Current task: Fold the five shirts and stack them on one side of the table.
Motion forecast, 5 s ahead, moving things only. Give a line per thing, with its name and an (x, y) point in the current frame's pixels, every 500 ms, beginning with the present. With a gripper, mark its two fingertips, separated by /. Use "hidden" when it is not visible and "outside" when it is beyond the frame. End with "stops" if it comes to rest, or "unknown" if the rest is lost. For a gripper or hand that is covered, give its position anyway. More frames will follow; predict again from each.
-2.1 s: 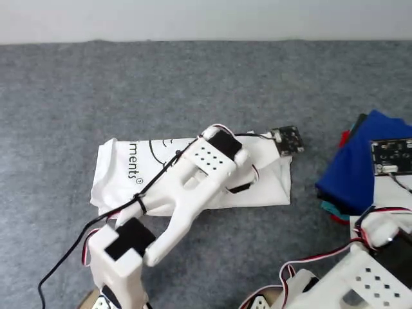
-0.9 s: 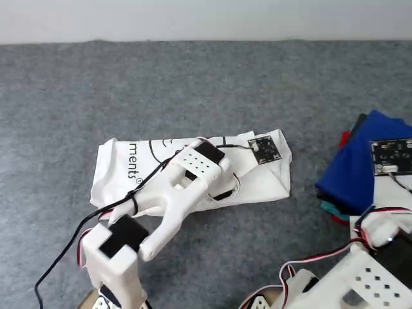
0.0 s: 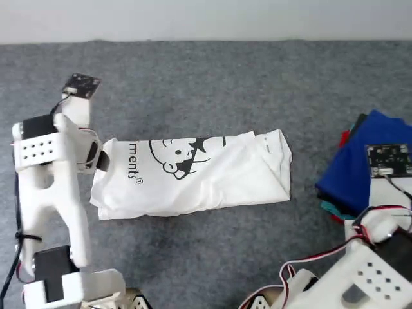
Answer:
white printed T-shirt: (192, 174) (192, 174) (192, 174) (192, 174) (192, 174) (192, 174) (190, 173) (185, 173) stops
left gripper: (90, 164)/(105, 170) (92, 181)/(113, 187) (95, 182)/(117, 188) (93, 166)/(108, 171) (99, 141)/(110, 144) (113, 136)/(123, 139) (108, 143)/(117, 147) (88, 143)/(97, 145) (58, 143)/(72, 145) (55, 146)/(71, 150) (76, 175)/(99, 177)
right gripper: (372, 218)/(361, 220) (370, 220)/(359, 221) (370, 220)/(359, 221) (327, 194)/(316, 197) (277, 169)/(267, 172) (259, 164)/(249, 167) (256, 165)/(247, 169) (256, 164)/(247, 168) (256, 164)/(247, 168) (260, 150)/(251, 154) (280, 154)/(270, 156)

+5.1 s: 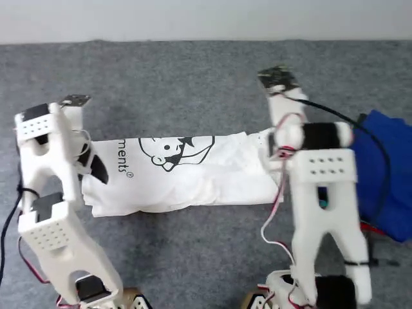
white printed T-shirt: (183, 172) (183, 171) (185, 170) (194, 169) (209, 169) (223, 169) (229, 169) stops
left gripper: (82, 182)/(106, 184) (96, 179)/(113, 183) (109, 172)/(116, 176) (137, 160)/(143, 165) (182, 156)/(187, 161) (226, 151)/(231, 157) (218, 144)/(223, 150) (193, 139)/(199, 145) (194, 140)/(201, 146) (196, 141)/(202, 147) (188, 146)/(195, 151)
right gripper: (285, 155)/(274, 158) (339, 180)/(328, 181) (365, 197)/(354, 198) (364, 209)/(353, 210) (358, 219)/(348, 219) (353, 228)/(342, 228) (350, 233)/(339, 233) (349, 234)/(339, 234) (349, 234)/(339, 234) (349, 234)/(339, 234) (342, 229)/(332, 229)

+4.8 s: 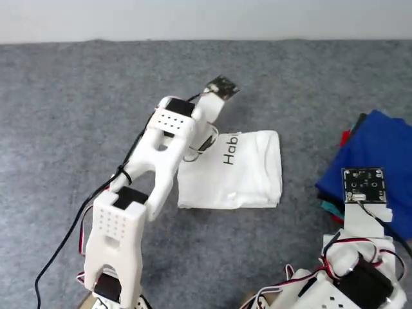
white printed T-shirt: (229, 170) (228, 170) (227, 169) (227, 169) (229, 169) (233, 168) (238, 167) (236, 167) (234, 167) (232, 170) (230, 172)
left gripper: (188, 149)/(195, 154) (187, 141)/(195, 146) (187, 140)/(194, 145) (187, 149)/(194, 153) (187, 153)/(194, 157) (187, 153)/(194, 157) (187, 153)/(194, 157) (186, 149)/(194, 154) (160, 125)/(169, 130) (99, 121)/(109, 124) (61, 130)/(71, 131)
right gripper: (349, 234)/(339, 234) (333, 222)/(322, 222) (311, 207)/(299, 208) (280, 186)/(266, 188) (272, 174)/(259, 176) (279, 168)/(268, 170) (286, 161)/(278, 163) (282, 154)/(273, 156) (255, 161)/(246, 165) (220, 181)/(211, 186) (227, 183)/(218, 187)

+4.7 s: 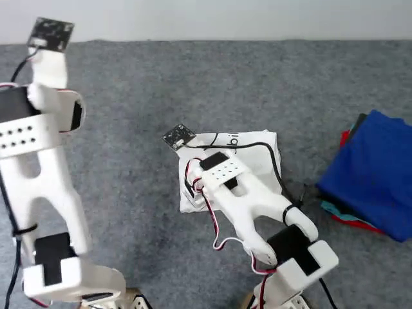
white printed T-shirt: (230, 172) (230, 172) (230, 172) (230, 172) (233, 171) (236, 169) (249, 159) (248, 154) stops
left gripper: (70, 127)/(80, 129) (55, 131)/(65, 133) (38, 142)/(48, 143) (22, 157)/(33, 158) (19, 160)/(30, 162) (19, 160)/(30, 162) (22, 158)/(32, 160) stops
right gripper: (205, 190)/(198, 196) (242, 178)/(231, 182) (265, 173)/(249, 174) (267, 178)/(245, 177) (268, 179)/(248, 177) (271, 174)/(259, 174) (286, 150)/(281, 156) (287, 144)/(279, 151) (281, 149)/(266, 149) (270, 151)/(250, 141) (269, 146)/(250, 135)

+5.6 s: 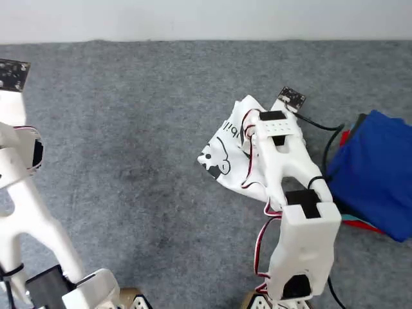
white printed T-shirt: (250, 150) (264, 139) (318, 132) (369, 147) (382, 167) (382, 167) (382, 173) stops
left gripper: (27, 160)/(37, 162) (27, 160)/(37, 162) (27, 160)/(37, 162) (27, 160)/(38, 163) (28, 161)/(39, 164) (28, 161)/(39, 164) (28, 161)/(39, 164) (26, 164)/(36, 166) (24, 166)/(34, 169) (28, 171)/(38, 172) (58, 181)/(68, 180)
right gripper: (264, 150)/(254, 144) (277, 136)/(269, 133) (328, 127)/(321, 125) (386, 144)/(378, 140) (410, 169)/(402, 164) (400, 155)/(385, 147) (373, 150)/(359, 147) (364, 147)/(350, 145) (355, 144)/(342, 143) (345, 146)/(332, 146) (332, 172)/(320, 169)

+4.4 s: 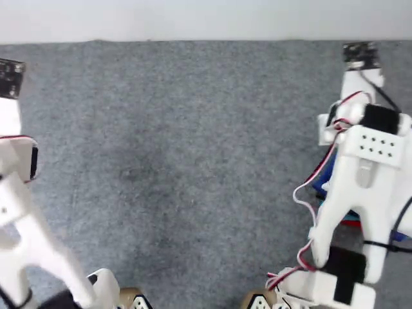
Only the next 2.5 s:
left gripper: (22, 169)/(32, 171) (52, 179)/(62, 178) (82, 189)/(91, 186) (95, 197)/(105, 195) (105, 205)/(114, 204) (111, 209)/(120, 209)
right gripper: (348, 141)/(335, 141) (334, 166)/(322, 165) (321, 192)/(310, 188) (305, 206)/(294, 204) (287, 217)/(277, 218) (277, 224)/(267, 226)

